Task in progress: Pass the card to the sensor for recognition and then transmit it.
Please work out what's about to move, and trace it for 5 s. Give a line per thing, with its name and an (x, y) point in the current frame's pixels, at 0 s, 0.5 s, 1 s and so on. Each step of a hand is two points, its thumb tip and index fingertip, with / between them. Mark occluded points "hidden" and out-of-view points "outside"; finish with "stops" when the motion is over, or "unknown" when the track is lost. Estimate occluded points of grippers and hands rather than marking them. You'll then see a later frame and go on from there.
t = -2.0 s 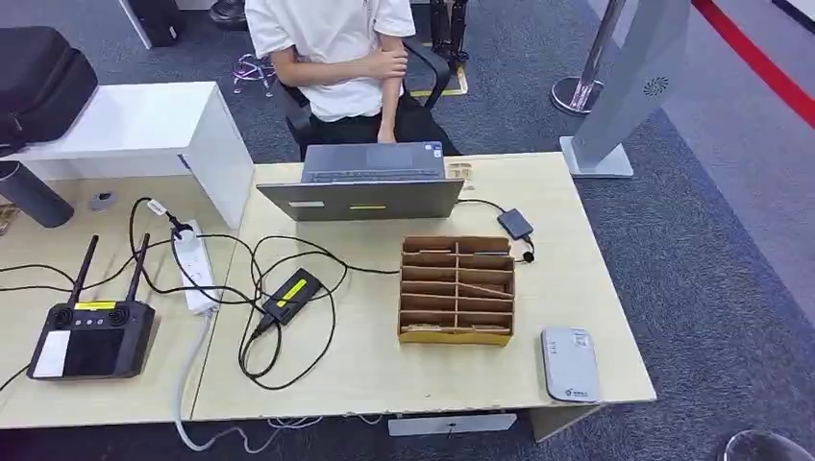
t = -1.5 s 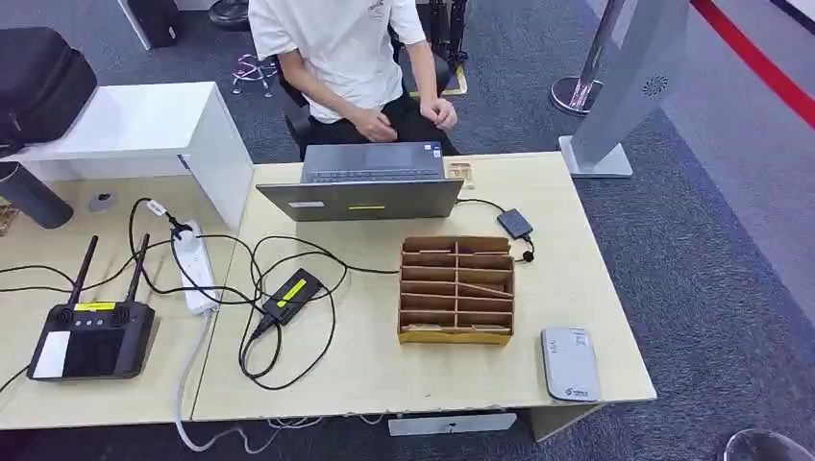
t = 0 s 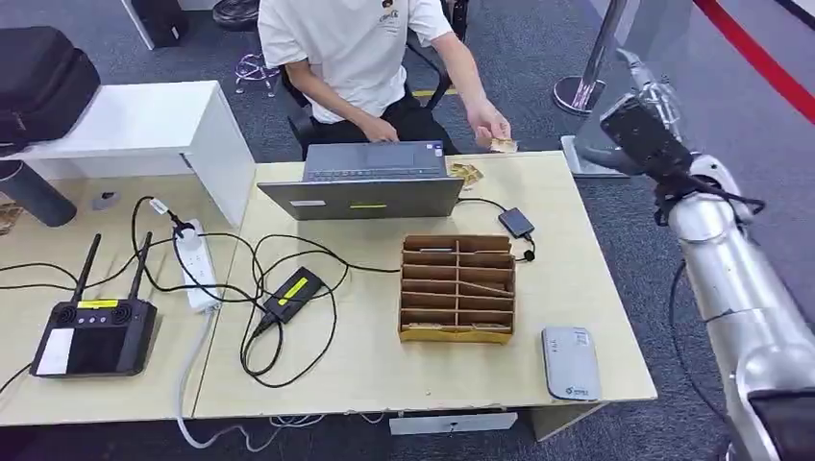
gold card: (504, 145) (481, 155) (482, 160) (507, 169) (542, 201) (591, 248) (598, 291) (560, 323) (547, 336) (551, 339) (558, 319)
robot hand: (579, 149)/(619, 50) (524, 155)/(543, 68) (496, 162)/(499, 106) (509, 172)/(507, 152) (549, 199)/(547, 181) (599, 245)/(597, 231) (603, 289)/(602, 274) (563, 319)/(560, 305) (548, 333)/(546, 319) (554, 336)/(551, 322) (562, 316)/(559, 302)
human hand on the right: (500, 135)/(506, 141) (481, 146)/(481, 154) (477, 154)/(477, 164) (467, 129)/(466, 138) (415, 106)/(413, 113) (391, 134)/(394, 143) (391, 129)/(395, 140) (393, 130)/(397, 141) (393, 130)/(399, 141) (393, 130)/(399, 141) (401, 131)/(408, 139)

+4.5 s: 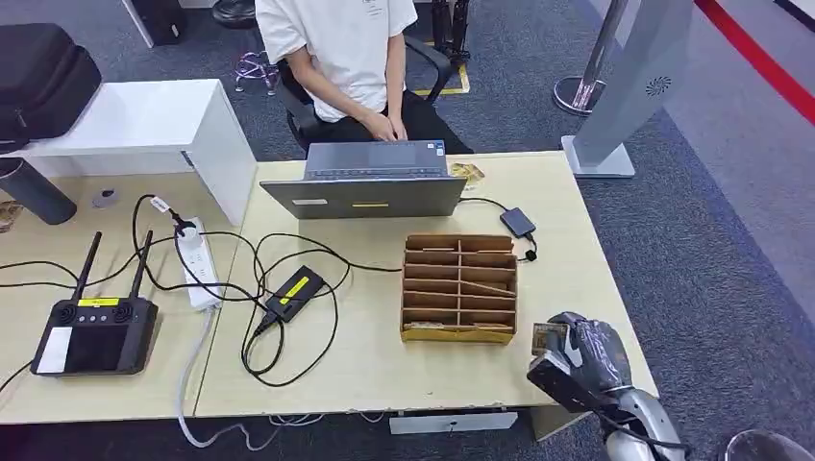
gold card: (551, 339) (558, 319) (566, 293) (577, 242) (588, 191) (565, 124) (491, 31) (468, 56) (472, 140) (468, 168) (463, 168)
robot hand: (554, 336)/(551, 322) (562, 316)/(559, 302) (570, 290)/(568, 276) (581, 239)/(584, 222) (592, 187)/(599, 168) (568, 123)/(577, 103) (490, 39)/(498, 20) (475, 65)/(474, 30) (487, 115)/(483, 32) (540, 171)/(552, 84) (558, 271)/(601, 191)
human hand on the left: (390, 127)/(395, 140) (392, 128)/(398, 140) (392, 129)/(398, 140) (383, 130)/(387, 142) (374, 132)/(377, 144) stops
human hand on the right: (393, 130)/(399, 141) (401, 131)/(408, 139) (416, 129)/(426, 138) (466, 118)/(476, 138) (516, 106)/(526, 139) (525, 82)/(537, 116) (471, 40)/(491, 60) (460, 53)/(472, 70) (471, 130)/(479, 142) (458, 159)/(477, 177) (450, 166)/(466, 181)

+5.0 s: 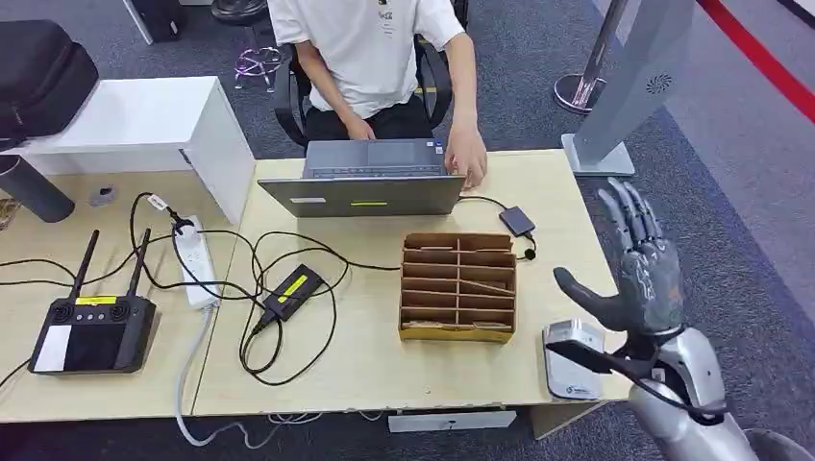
robot hand: (558, 271)/(601, 191) (565, 339)/(618, 265) (539, 383)/(596, 318) (510, 370)/(547, 307) (482, 357)/(499, 296) (463, 356)/(465, 296) (458, 375)/(452, 315) (465, 372)/(457, 312) (479, 357)/(475, 295) (480, 351)/(477, 290) (485, 348)/(483, 286)
human hand on the right: (450, 166)/(466, 181) (450, 166)/(467, 180) (450, 166)/(467, 177) (427, 154)/(447, 163) (403, 143)/(427, 149) (388, 135)/(409, 140) (385, 130)/(392, 140) (382, 127)/(385, 139) stops

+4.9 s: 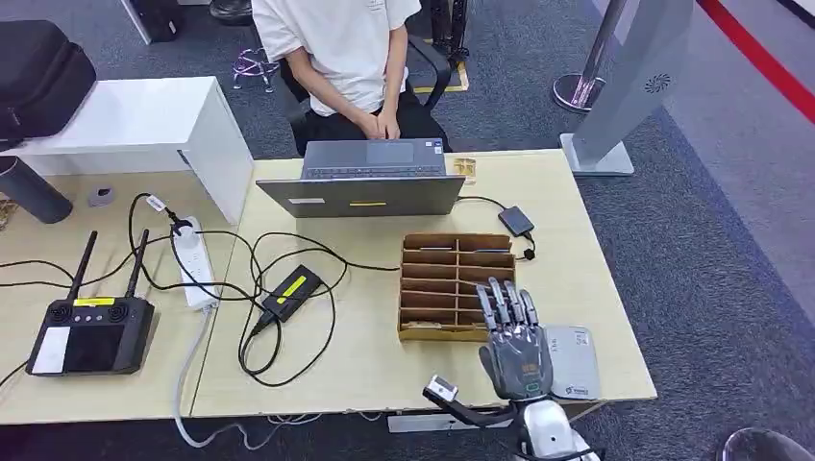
gold card: (489, 326) (489, 326) (489, 326) (490, 326) (491, 326) (491, 325) (490, 310) (498, 263) (499, 195) (492, 125) (479, 129)
robot hand: (483, 349)/(480, 287) (497, 346)/(495, 285) (503, 335)/(503, 317) (503, 334)/(503, 318) (504, 333)/(502, 318) (504, 332)/(502, 317) (505, 316)/(505, 302) (514, 269)/(516, 255) (514, 198)/(517, 183) (506, 123)/(509, 107) (496, 130)/(504, 74)
human hand on the left: (379, 124)/(383, 139) (379, 124)/(383, 139) (379, 124)/(383, 139) (373, 125)/(376, 140) (367, 126)/(369, 141) (360, 127)/(362, 141) (361, 127)/(362, 141) (369, 130)/(373, 142) (370, 133)/(374, 143) (364, 134)/(367, 145) (364, 134)/(367, 145)
human hand on the right: (381, 126)/(385, 139) (381, 126)/(385, 139) (381, 126)/(385, 139) (374, 129)/(377, 141) (367, 132)/(370, 142) (360, 134)/(363, 144) (362, 134)/(364, 144) (373, 122)/(374, 132) (419, 108)/(415, 121) (485, 98)/(473, 118) (480, 112)/(479, 122)

